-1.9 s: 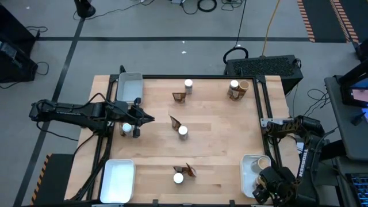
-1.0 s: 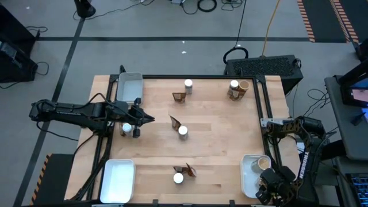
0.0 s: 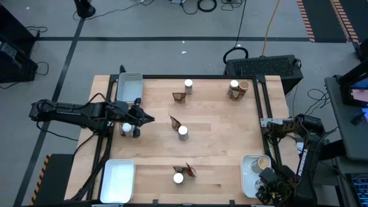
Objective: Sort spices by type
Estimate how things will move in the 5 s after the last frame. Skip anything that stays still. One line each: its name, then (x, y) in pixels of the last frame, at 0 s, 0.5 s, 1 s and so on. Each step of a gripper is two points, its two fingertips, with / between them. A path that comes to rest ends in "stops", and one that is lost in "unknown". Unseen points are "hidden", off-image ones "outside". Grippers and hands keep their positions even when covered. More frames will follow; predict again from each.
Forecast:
robot's right gripper: (261, 186)/(271, 176) (250, 167)/(260, 158) (231, 127)/(242, 120) (238, 89)/(251, 89) (240, 83)/(251, 83) (238, 82)/(249, 83) (240, 85)/(251, 86) (240, 91)/(251, 92) (239, 91)/(250, 92) (240, 91)/(249, 91) (242, 82)/(251, 83)

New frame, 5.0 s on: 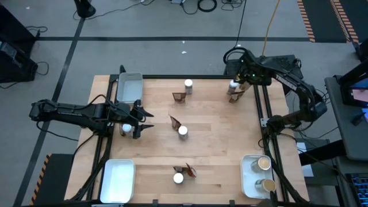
glass spice jar with tan lid: (245, 85) (231, 82) (214, 106) (208, 140) hidden hidden hidden hidden hidden hidden hidden
robot's left gripper: (154, 116)/(154, 126) (153, 115)/(153, 125) (141, 117)/(141, 127) (142, 119)/(141, 129) stops
robot's right gripper: (242, 82)/(251, 83) (231, 81)/(239, 80) (216, 105)/(223, 102) (209, 138)/(216, 134) (216, 164)/(225, 161) (244, 176)/(254, 174) (249, 176)/(260, 173) (250, 177)/(260, 173) (250, 177)/(260, 173) (250, 180)/(259, 174) (249, 181)/(260, 174)

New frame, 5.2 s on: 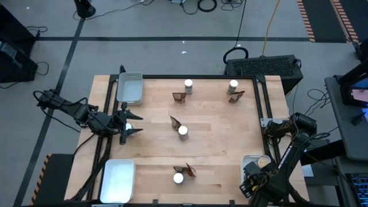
robot's left gripper: (144, 119)/(144, 130) (144, 119)/(144, 130) (144, 120)/(144, 130) (146, 120)/(146, 130) (151, 123)/(151, 133) (153, 126)/(153, 136) (160, 124)/(159, 135) (173, 110)/(174, 119) (174, 89)/(176, 97) (176, 89)/(178, 97) (177, 89)/(179, 96)
robot's right gripper: (249, 182)/(260, 174) (254, 182)/(264, 174) (254, 181)/(265, 173) (237, 159)/(247, 153) (224, 136)/(233, 127) (192, 135)/(196, 123) (188, 135)/(188, 121) (191, 125)/(191, 111) (189, 110)/(190, 97) (189, 106)/(191, 93) (190, 106)/(192, 93)

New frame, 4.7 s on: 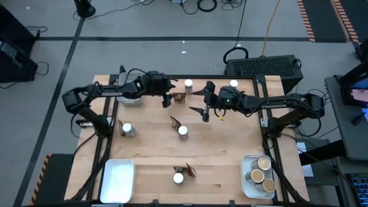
brown spice pouch: (179, 98) (179, 96) (179, 94) (178, 91) (156, 83) (136, 72) (132, 75) (132, 76) (135, 76) stops
robot's left gripper: (176, 87)/(177, 95) (178, 89)/(179, 96) (179, 91)/(179, 92) (176, 88)/(176, 88) (155, 78)/(155, 78) (135, 70)/(135, 70) (129, 70)/(129, 70) (130, 71)/(131, 71) (132, 74)/(132, 74) (132, 76)/(132, 76) (136, 77)/(136, 77)
robot's right gripper: (189, 106)/(191, 94) (190, 103)/(193, 90) (192, 95)/(195, 83) stops

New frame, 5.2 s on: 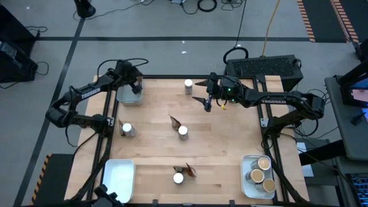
robot's left gripper: (136, 76)/(136, 76) (137, 75)/(137, 75) (136, 73)/(136, 73) (136, 73)/(136, 73) (134, 70)/(138, 74) (137, 62)/(142, 68) (162, 95)/(162, 102) (172, 115)/(170, 122) (179, 119)/(176, 125) (179, 118)/(176, 124) (177, 119)/(177, 120)
robot's right gripper: (192, 96)/(195, 84) (192, 96)/(195, 84) (192, 96)/(195, 84) (192, 97)/(194, 85) (192, 97)/(194, 85) (192, 96)/(194, 84) (192, 97)/(194, 85) (190, 113)/(189, 102) (192, 113)/(192, 113) stops

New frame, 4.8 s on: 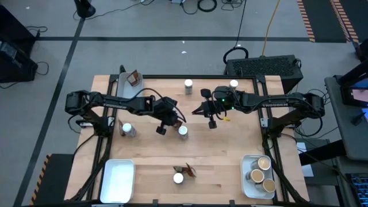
brown spice pouch: (176, 123) (164, 108) (152, 94) (140, 79) (135, 79) (133, 81) stops
robot's left gripper: (178, 120)/(177, 122) (173, 115)/(173, 115) (155, 93)/(155, 93) (141, 76)/(141, 76) (137, 78)/(137, 78) (135, 79)/(135, 79) (137, 81)/(137, 81) (135, 79)/(137, 82) (132, 71)/(136, 78) (136, 81)/(141, 88) (122, 108)/(128, 112)

